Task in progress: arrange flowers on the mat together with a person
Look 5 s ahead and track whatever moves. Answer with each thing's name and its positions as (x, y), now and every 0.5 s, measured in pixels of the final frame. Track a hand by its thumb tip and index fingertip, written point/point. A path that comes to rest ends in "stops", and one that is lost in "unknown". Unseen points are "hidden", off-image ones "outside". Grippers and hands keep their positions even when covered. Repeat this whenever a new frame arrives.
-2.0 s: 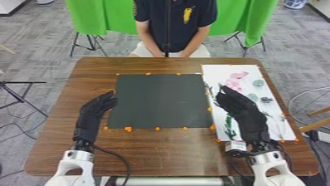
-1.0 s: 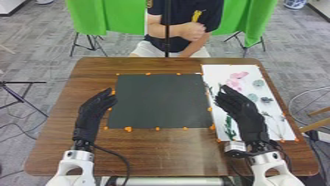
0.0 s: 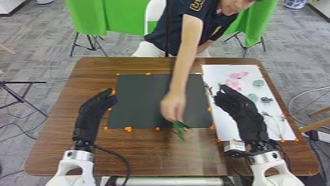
green leafy sprig: (180, 129) (131, 115) (130, 115) (133, 115) stops
olive branched sprig: (271, 122) (271, 122) (271, 122) (271, 122) (271, 122) (271, 122) (271, 122) (271, 122) (269, 125) (267, 128) (252, 111)
left robot hand: (117, 101)/(111, 88) (115, 100)/(110, 89) (101, 97)/(95, 86) (97, 101)/(91, 88) (99, 100)/(92, 89) (100, 100)/(94, 89) (101, 101)/(95, 90) (101, 102)/(96, 91) (102, 102)/(96, 91) stops
right robot hand: (216, 95)/(221, 85) (216, 95)/(221, 85) (217, 95)/(222, 85) (217, 95)/(223, 85) (222, 97)/(228, 82) (233, 99)/(241, 81) (264, 104)/(279, 95) (271, 121)/(284, 112) (270, 126)/(279, 120) (268, 131)/(275, 126) (256, 115)/(264, 114)
human hand on the left: (179, 120)/(174, 122) (133, 106)/(127, 105) (131, 111)/(125, 111) (134, 110)/(128, 110) (160, 76)/(156, 78) (180, 48)/(179, 53) outside outside outside outside outside
human hand on the right: outside outside outside outside outside (172, 54)/(168, 56) outside outside outside outside (172, 1)/(175, 0)

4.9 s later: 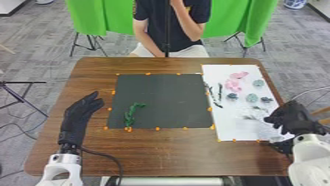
olive branched sprig: (260, 115) (219, 92) (169, 99) (160, 109) (155, 115) (154, 117) (154, 117) (154, 117) (154, 117) (155, 114) (156, 113)
right robot hand: (264, 119)/(271, 118) (226, 97)/(234, 97) (175, 103)/(181, 101) (160, 112)/(167, 110) (151, 115)/(159, 114) (150, 112)/(157, 113) (153, 119)/(160, 119) (152, 136)/(159, 131) (152, 134)/(159, 129) (152, 131)/(157, 125) (172, 115)/(174, 107)

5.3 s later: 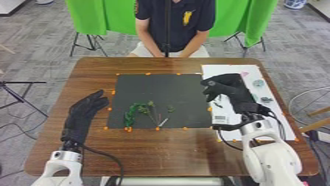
dark green forked stem: (214, 95) (214, 95) (214, 95) (202, 101) (183, 111) stops
right robot hand: (204, 92)/(201, 83) (237, 95)/(251, 78) (236, 94)/(250, 79) (235, 95)/(246, 82) (233, 95)/(244, 83) (233, 95)/(243, 83) (235, 93)/(242, 82) (236, 90)/(241, 80) (234, 93)/(238, 84) (229, 100)/(233, 91) (227, 99)/(231, 93)
human hand on the left: outside outside (212, 73)/(207, 77) (200, 96)/(195, 98) (184, 102)/(179, 102) (198, 87)/(189, 86) outside outside outside outside outside

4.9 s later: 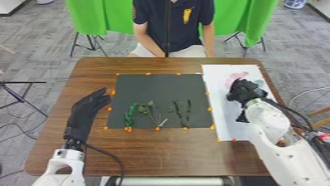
dark blue flower: (232, 97) (225, 95) (190, 76) (127, 88) (123, 102) (123, 107) (123, 108) (125, 111) stops
left robot hand: (110, 99)/(106, 88) (104, 100)/(98, 89) (88, 102)/(80, 90) (90, 105)/(81, 94) (91, 104)/(84, 94) (93, 103)/(84, 91) (93, 102)/(84, 90) (92, 100)/(83, 89) (96, 101)/(89, 90) (103, 99)/(98, 88) (113, 96)/(109, 85)
right robot hand: (227, 98)/(231, 92) (221, 97)/(224, 91) (186, 78)/(189, 71) (125, 89)/(122, 81) (121, 104)/(116, 96) (121, 110)/(115, 101) (122, 112)/(114, 101) (115, 112)/(113, 98) (171, 63)/(176, 56) (217, 62)/(223, 55) (224, 94)/(233, 83)

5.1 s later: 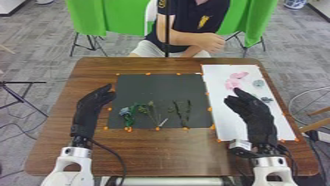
light blue round flower: (252, 98) hidden (171, 86) (137, 93) (136, 96) stops
dark blue flower: (267, 100) (267, 100) (267, 100) (267, 100) (267, 100) hidden (267, 100) (267, 100) (267, 100) (256, 94) (229, 78)
left robot hand: (115, 96)/(111, 84) (116, 96)/(111, 85) (113, 98)/(108, 86) (106, 98)/(100, 87) (98, 103)/(93, 92) (98, 103)/(92, 92) stops
right robot hand: (225, 100)/(235, 89) (227, 95)/(237, 84) (230, 96)/(242, 85) (232, 96)/(243, 85) (231, 97)/(242, 86) (237, 94)/(247, 83) (264, 78)/(270, 68) (272, 81)/(276, 72) (267, 95)/(270, 87) (253, 97)/(256, 90) (228, 80)/(231, 73)
human hand on the left: (223, 39)/(225, 44) (255, 94)/(251, 97) (174, 87)/(169, 86) (140, 95)/(134, 94) (156, 94)/(149, 97) (197, 34)/(201, 40) outside outside outside outside outside

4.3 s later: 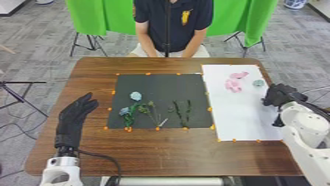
dark blue flower: (267, 100) (240, 84) (214, 69) (166, 80) (145, 92) (146, 99) (147, 105) stops
left robot hand: (98, 104)/(92, 93) (97, 104)/(91, 93) (97, 104)/(90, 93) (97, 105)/(91, 94) (98, 104)/(92, 94) (99, 103)/(93, 93) (100, 102)/(92, 91) (100, 103)/(93, 92) (102, 103)/(96, 92) (111, 103)/(106, 92) (113, 103)/(108, 92)
right robot hand: (263, 103)/(267, 96) (238, 86)/(241, 80) (213, 70)/(216, 63) (167, 81)/(166, 73) (145, 94)/(140, 84) (145, 100)/(139, 90) (148, 106)/(140, 96) (150, 90)/(144, 81) (182, 46)/(183, 34) (216, 73)/(222, 62) (223, 92)/(235, 81)

